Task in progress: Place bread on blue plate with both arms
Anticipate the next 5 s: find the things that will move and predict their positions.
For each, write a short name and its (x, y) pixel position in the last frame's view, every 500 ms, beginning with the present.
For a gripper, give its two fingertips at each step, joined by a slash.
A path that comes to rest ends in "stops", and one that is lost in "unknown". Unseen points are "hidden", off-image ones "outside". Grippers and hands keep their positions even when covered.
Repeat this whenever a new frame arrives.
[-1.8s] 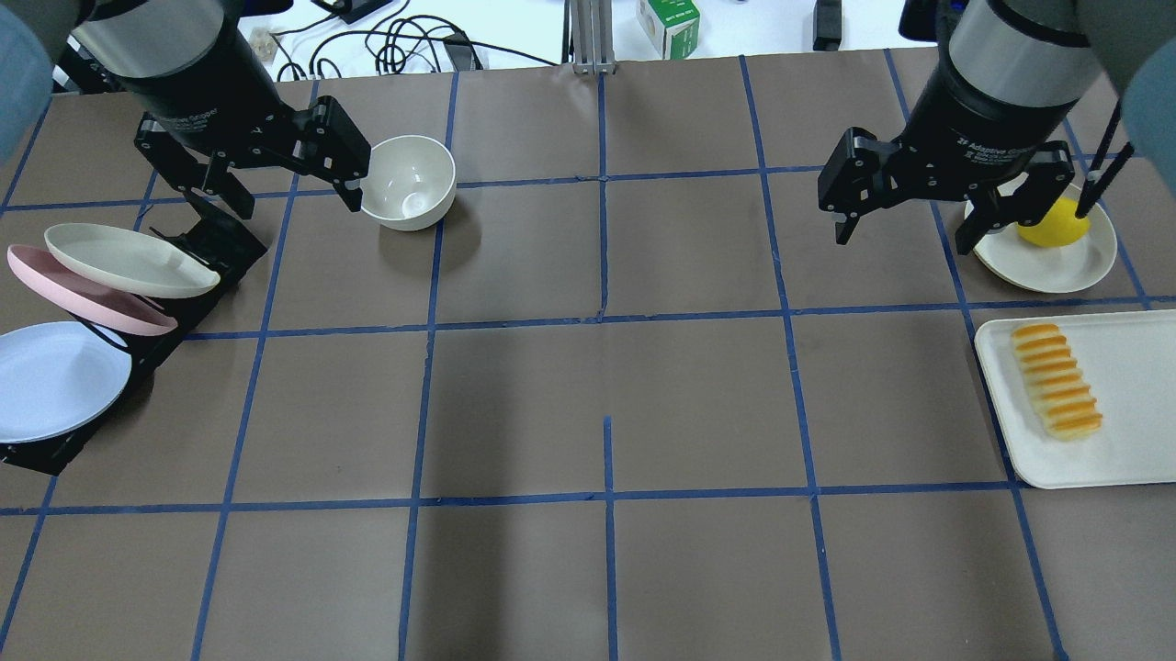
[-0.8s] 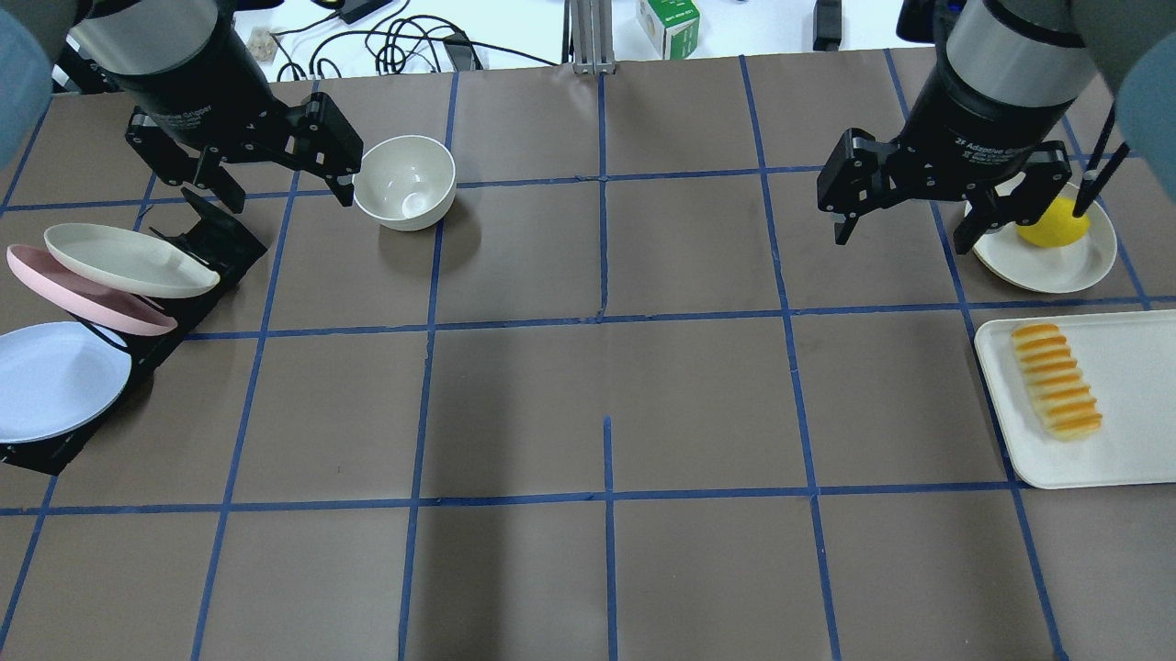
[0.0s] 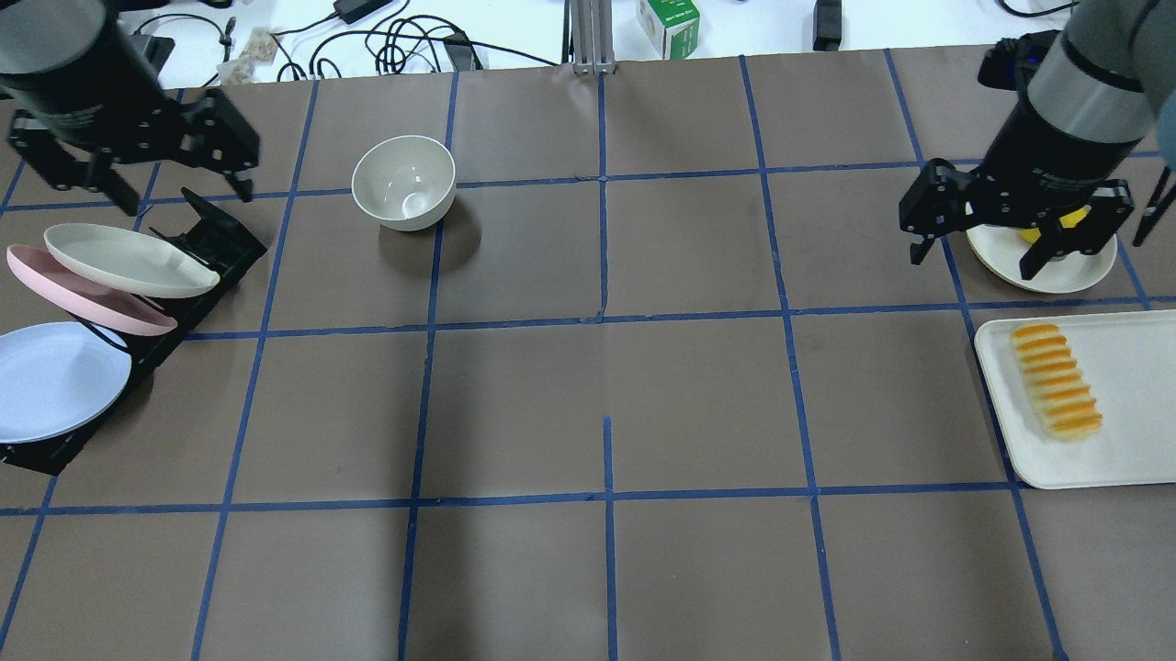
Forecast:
blue plate: (48, 382) (48, 382) (48, 382) (48, 382) (48, 382) (48, 382) (51, 381) (53, 371) (49, 364) (40, 364) (17, 373)
striped bread loaf: (1057, 380) (1057, 380) (1057, 380) (1057, 380) (1057, 380) (1058, 380) (1060, 381) (1068, 366) (1068, 341) (1058, 319) (1049, 316)
robot's left gripper: (133, 209)/(238, 195) outside/(30, 239) outside outside outside outside outside outside outside outside outside
robot's right gripper: (917, 257)/(1018, 272) (1000, 255)/(1092, 261) (1034, 295)/(1117, 294) (1037, 320)/(1110, 316) (1023, 346)/(1091, 344) (1016, 365)/(1081, 363) (1029, 373)/(1064, 372) (1057, 355)/(1075, 355) (1058, 316)/(1069, 316) (1042, 297)/(1054, 298) (1033, 296)/(1045, 297)

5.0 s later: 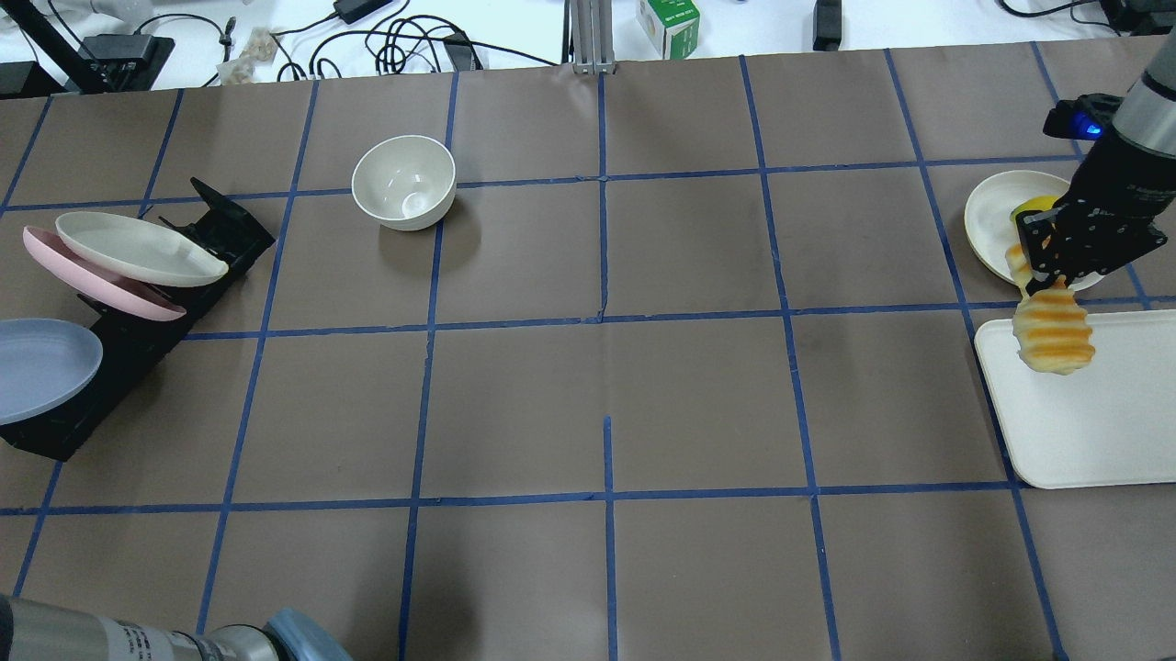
blue plate: (17, 373) (26, 393) (168, 358) (339, 314) (516, 288) (589, 318) (595, 342) stops
striped bread loaf: (1049, 316) (1041, 316) (1036, 315) (1032, 314) (1029, 315) (1028, 317) (1003, 315) (890, 301) (770, 296) (666, 316) (632, 332)
robot's left gripper: outside outside outside (238, 330)/(238, 330) (447, 317)/(447, 317) (531, 344)/(531, 344) (527, 350)/(546, 336) (434, 296)/(493, 261) (336, 246)/(411, 218) (284, 222)/(378, 207) (231, 248)/(335, 245)
robot's right gripper: (1033, 296)/(1045, 297) (1026, 297)/(1037, 298) (1018, 296)/(1029, 297) (1018, 294)/(1029, 296) (1015, 295)/(1027, 297) (1013, 300)/(1024, 301) (1004, 296)/(1016, 297) (915, 278)/(927, 279) (758, 266)/(769, 267) (636, 298)/(646, 298) (587, 318)/(596, 318)

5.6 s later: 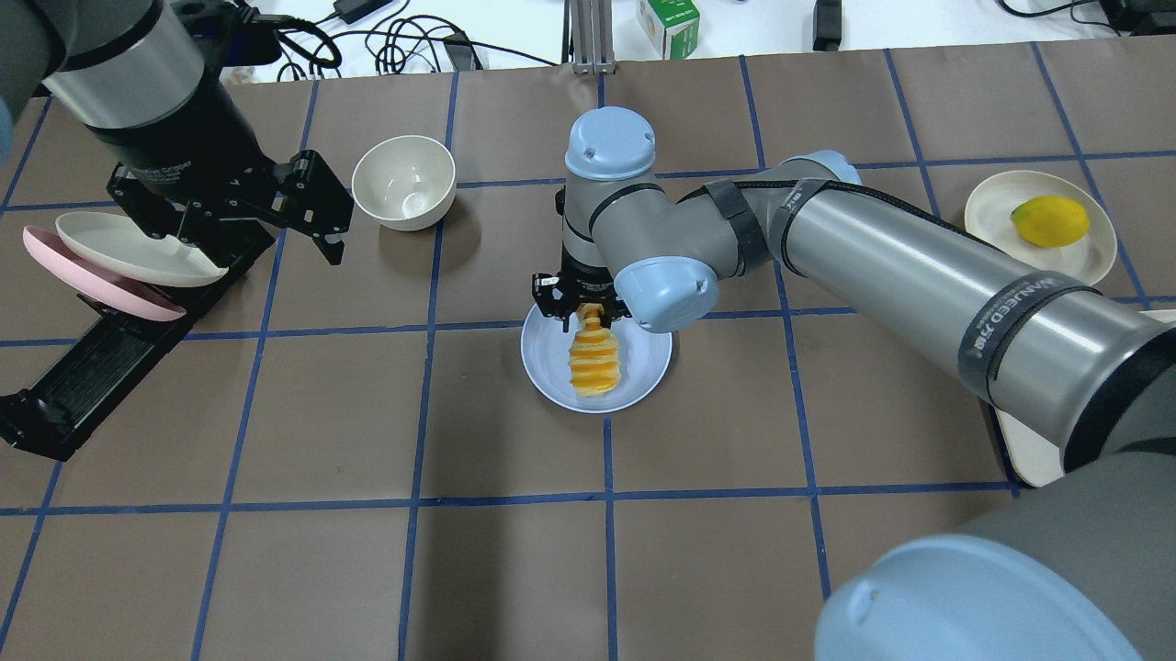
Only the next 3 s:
robot's right gripper: (574, 326)/(597, 327) (551, 330)/(613, 330) (570, 308)/(639, 308) (679, 240)/(759, 251) (797, 195)/(888, 212) (819, 214)/(917, 226) (817, 219)/(915, 230)

